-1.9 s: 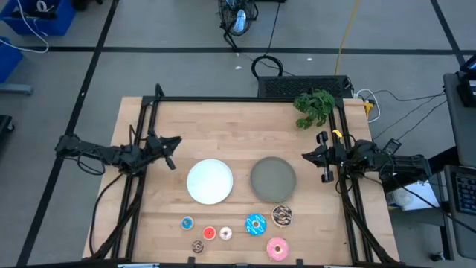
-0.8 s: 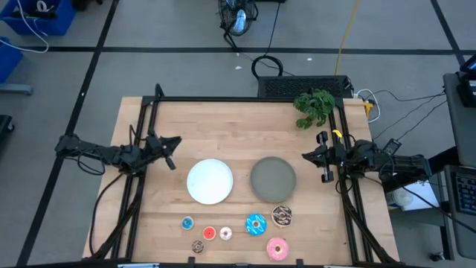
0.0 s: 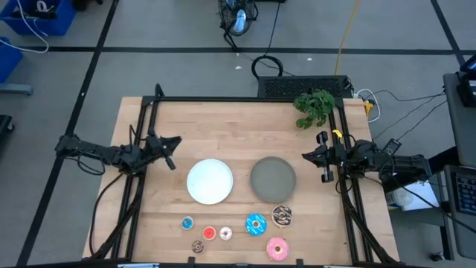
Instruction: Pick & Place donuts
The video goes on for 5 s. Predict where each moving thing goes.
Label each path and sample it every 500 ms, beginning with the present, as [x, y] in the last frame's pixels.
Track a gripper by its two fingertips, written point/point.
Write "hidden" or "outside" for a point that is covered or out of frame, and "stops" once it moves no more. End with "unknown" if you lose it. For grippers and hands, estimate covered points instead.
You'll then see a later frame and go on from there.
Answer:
robot's left gripper: [181, 137]/[182, 138] [178, 132]/[179, 134] [187, 145]/[188, 147] [191, 145]/[191, 147] stops
robot's right gripper: [301, 157]/[301, 157] [301, 157]/[301, 157] [301, 157]/[301, 157] [301, 157]/[301, 157] [300, 153]/[300, 153] [277, 179]/[277, 179] [285, 204]/[285, 204] [285, 215]/[284, 212] [287, 227]/[283, 216] stops

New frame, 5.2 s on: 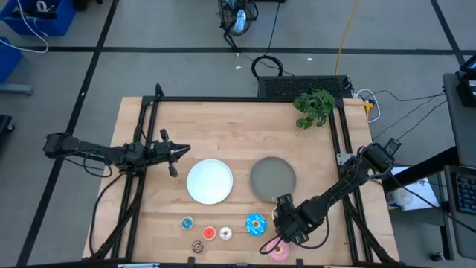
large chocolate striped donut: [282, 216] [280, 216] [274, 204] [275, 185] [277, 177] [274, 173] stops
robot's right gripper: [287, 226]/[283, 216] [285, 220]/[284, 219] [277, 210]/[277, 209] [282, 188]/[282, 187] [279, 177]/[279, 177] [274, 171]/[274, 170] [274, 172]/[274, 171] [277, 180]/[276, 172] [292, 179]/[291, 165] [300, 193]/[300, 193] [289, 205]/[289, 204]

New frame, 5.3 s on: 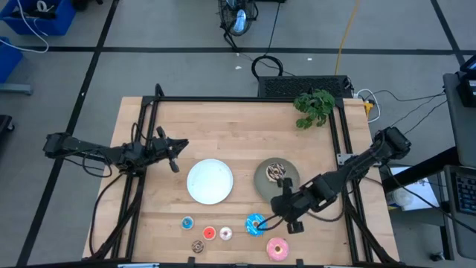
large pink donut: [277, 249] [277, 249] [277, 249] hidden hidden [277, 249] [277, 248] [282, 238] [285, 213] [287, 191] [288, 186]
robot's right gripper: [276, 210]/[276, 210] [259, 216]/[259, 216] [263, 222]/[263, 222] [276, 237]/[276, 237] [276, 248]/[274, 241] [279, 250]/[275, 234] [277, 245]/[274, 234] [282, 237]/[281, 236] [288, 204]/[288, 204] [290, 187]/[291, 187] [291, 183]/[291, 183]

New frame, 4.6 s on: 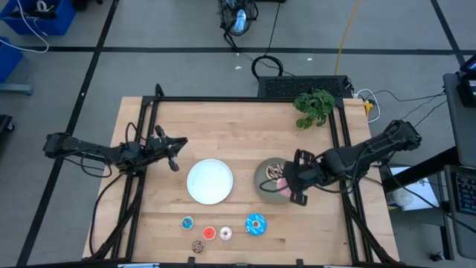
robot's right gripper: [291, 182]/[291, 181] [291, 182]/[291, 182] [291, 182]/[291, 182] [291, 185]/[291, 184] [290, 189]/[292, 179] [287, 187]/[289, 175] [276, 184]/[276, 172] [256, 211]/[256, 210] [246, 216]/[246, 216] [253, 218]/[251, 210] [255, 225]/[251, 212]

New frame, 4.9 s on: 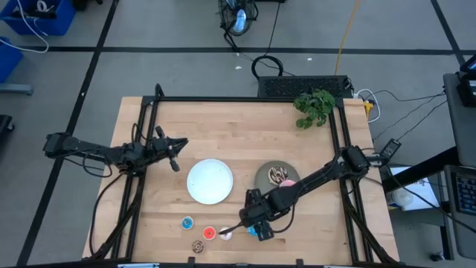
large blue sprinkled donut: [256, 224] [256, 224] [256, 224] [256, 221] [259, 207] [262, 193] [264, 192] [265, 189] stops
robot's right gripper: [253, 226]/[249, 212] [255, 225]/[252, 213] [256, 225]/[254, 217] [255, 218]/[255, 217] [265, 192]/[265, 191] [263, 185]/[263, 184] [265, 188]/[265, 188] [259, 179]/[259, 179] [266, 185]/[266, 184] [267, 187]/[267, 182] [269, 185]/[270, 175]

